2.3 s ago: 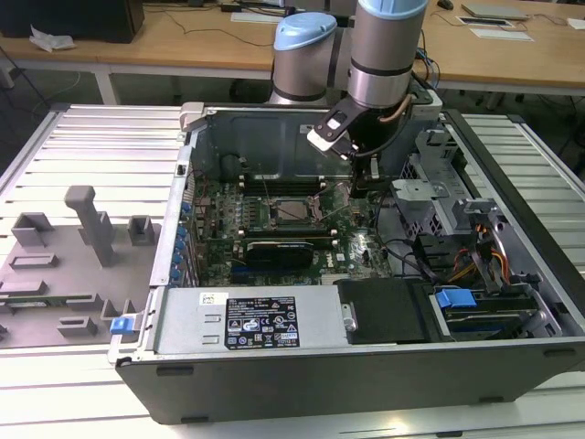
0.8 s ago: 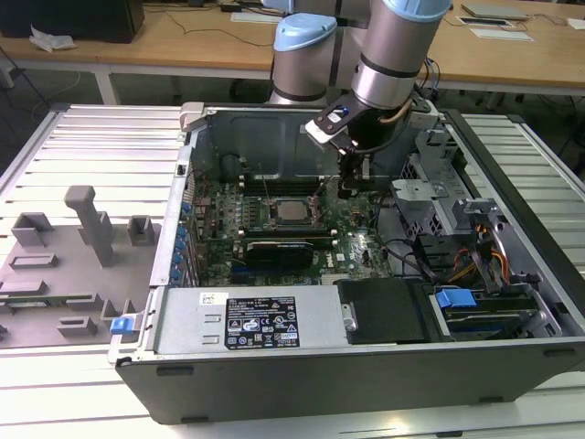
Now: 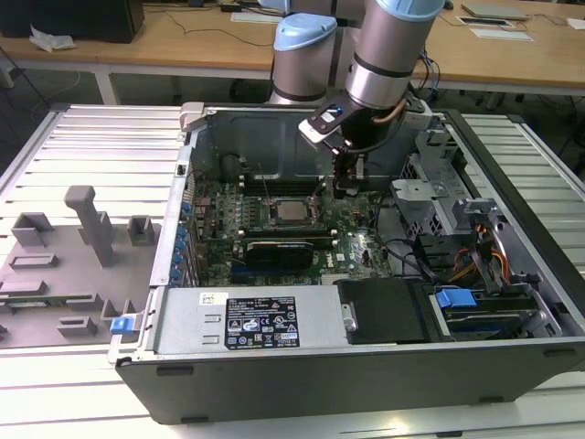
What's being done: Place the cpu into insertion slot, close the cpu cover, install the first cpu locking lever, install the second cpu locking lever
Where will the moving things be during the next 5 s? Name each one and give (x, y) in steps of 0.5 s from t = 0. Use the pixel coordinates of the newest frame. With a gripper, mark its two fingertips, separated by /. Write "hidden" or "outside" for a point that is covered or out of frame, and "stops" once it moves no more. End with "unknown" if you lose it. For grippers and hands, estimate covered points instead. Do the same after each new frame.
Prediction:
metal CPU socket cover: (322, 198) (317, 198) (311, 199) (305, 203) (298, 207) (293, 210) stops
gripper: (336, 197)/(336, 197) (330, 197)/(330, 197) (320, 197)/(320, 197) (314, 197)/(314, 197) (308, 197)/(308, 197) (300, 199)/(300, 199) (297, 201)/(297, 201) (297, 202)/(297, 201) stops

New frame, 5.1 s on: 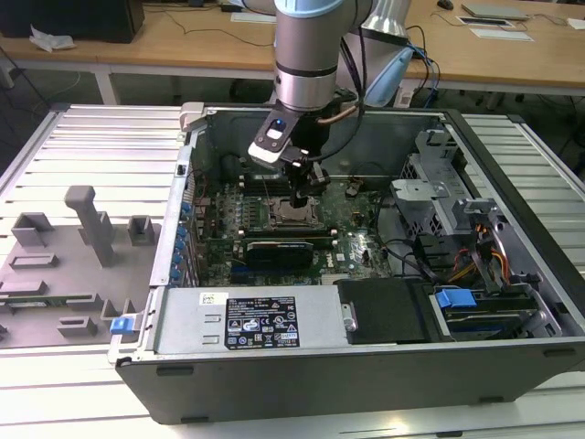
gripper: (299, 206)/(299, 206) (300, 208)/(300, 207) (301, 209)/(301, 209) (303, 210)/(302, 210) (305, 211)/(304, 211) (307, 212)/(307, 211) (309, 212)/(308, 212) (310, 212)/(310, 211) (312, 211)/(312, 211) (312, 211)/(312, 211) (305, 207)/(305, 207)

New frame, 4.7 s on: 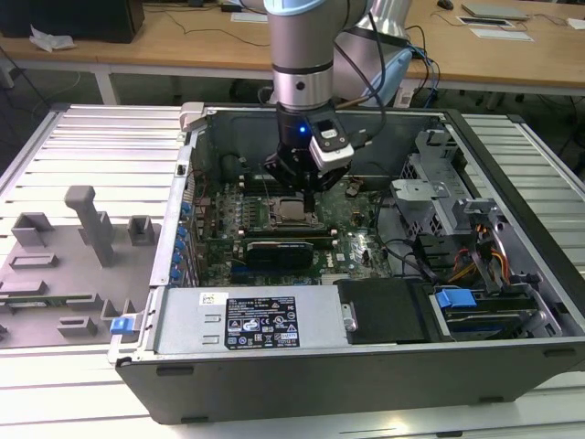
gripper: (310, 210)/(309, 210) (302, 204)/(302, 204) (297, 201)/(297, 201) (297, 201)/(297, 201) (297, 201)/(297, 201) (297, 202)/(297, 202) (297, 202)/(297, 202) (297, 202)/(297, 202) (298, 195)/(297, 195) (297, 194)/(297, 194) (293, 194)/(293, 194)

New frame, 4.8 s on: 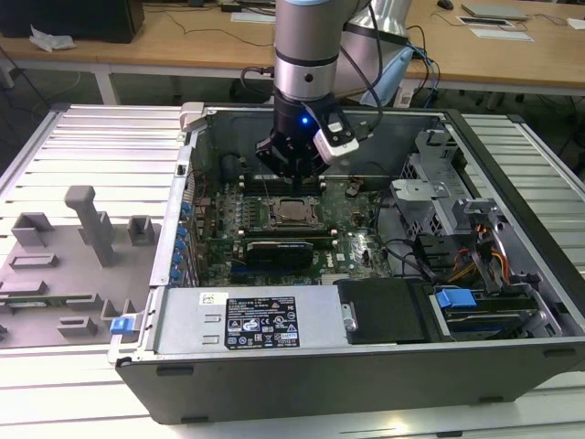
thin metal CPU locking lever: (265, 184) (265, 184) (265, 184) (265, 184) (265, 184) (265, 184) (265, 184) (272, 185) (279, 187) (285, 189) (288, 189)
gripper: (296, 194)/(295, 194) (288, 194)/(287, 194) (282, 194)/(282, 194) (272, 194)/(272, 194) (263, 194)/(263, 194) (259, 192)/(259, 192) (258, 184)/(257, 184) (257, 177)/(257, 177) (257, 174)/(257, 174) (265, 174)/(265, 174) (283, 175)/(282, 175)

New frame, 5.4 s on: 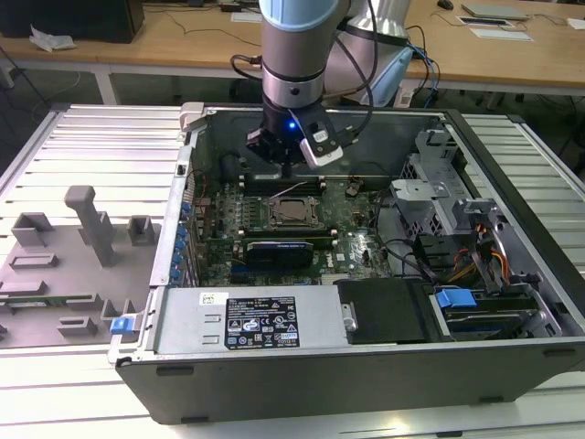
gripper: (287, 175)/(286, 175) (289, 178)/(288, 178) (292, 180)/(292, 180) (294, 182)/(293, 182) (294, 182)/(293, 182) (295, 184)/(295, 184) (296, 186)/(296, 186) stops

